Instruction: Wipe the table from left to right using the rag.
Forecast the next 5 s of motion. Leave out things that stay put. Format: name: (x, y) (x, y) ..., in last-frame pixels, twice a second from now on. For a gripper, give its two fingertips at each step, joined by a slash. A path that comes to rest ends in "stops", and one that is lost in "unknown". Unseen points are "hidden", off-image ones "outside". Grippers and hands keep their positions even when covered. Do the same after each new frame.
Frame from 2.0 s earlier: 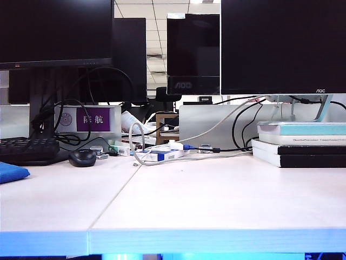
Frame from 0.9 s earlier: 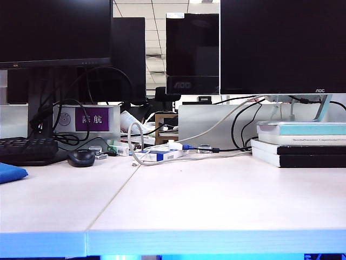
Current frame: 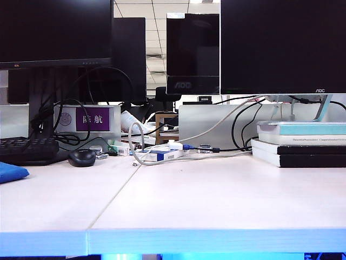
blue rag: (10, 173) (10, 173) (10, 173) (10, 173) (10, 173) (9, 172) (13, 175) (22, 180) (38, 186) (52, 188) (81, 191)
robot's left gripper: outside outside outside outside outside outside outside (7, 193)/(7, 194) (38, 197)/(39, 197) (62, 201)/(62, 201) (98, 203)/(98, 203)

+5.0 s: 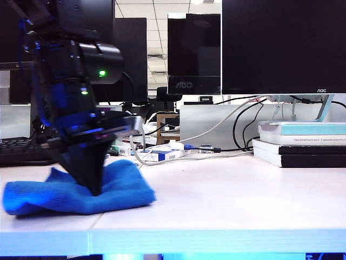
blue rag: (80, 191) (115, 191) (149, 191) (197, 192) (246, 192) (283, 194) (299, 195) (315, 195) (327, 195) (331, 196) (334, 196)
robot's left gripper: (97, 203)/(98, 203) (132, 201)/(133, 201) (157, 201)/(158, 201) (199, 204)/(200, 204) (242, 202)/(243, 202) (287, 207)/(288, 207) (308, 205)/(309, 205) (345, 206)/outside outside outside outside

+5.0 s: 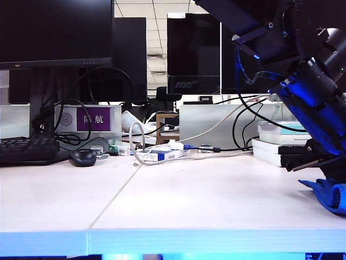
blue rag: (335, 196) (337, 194) (338, 193) (338, 194) (338, 192) (337, 189) (337, 163) (332, 135) (327, 98) (321, 69) (314, 73)

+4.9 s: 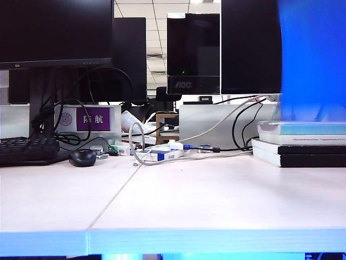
blue rag: (314, 58) (311, 149) (309, 187) stops
robot's left gripper: outside outside outside outside outside outside outside outside outside outside (66, 15)/(66, 15)

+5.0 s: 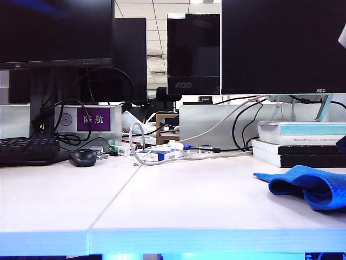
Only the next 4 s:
robot's left gripper: (70, 15)/(70, 15) outside outside outside outside stops

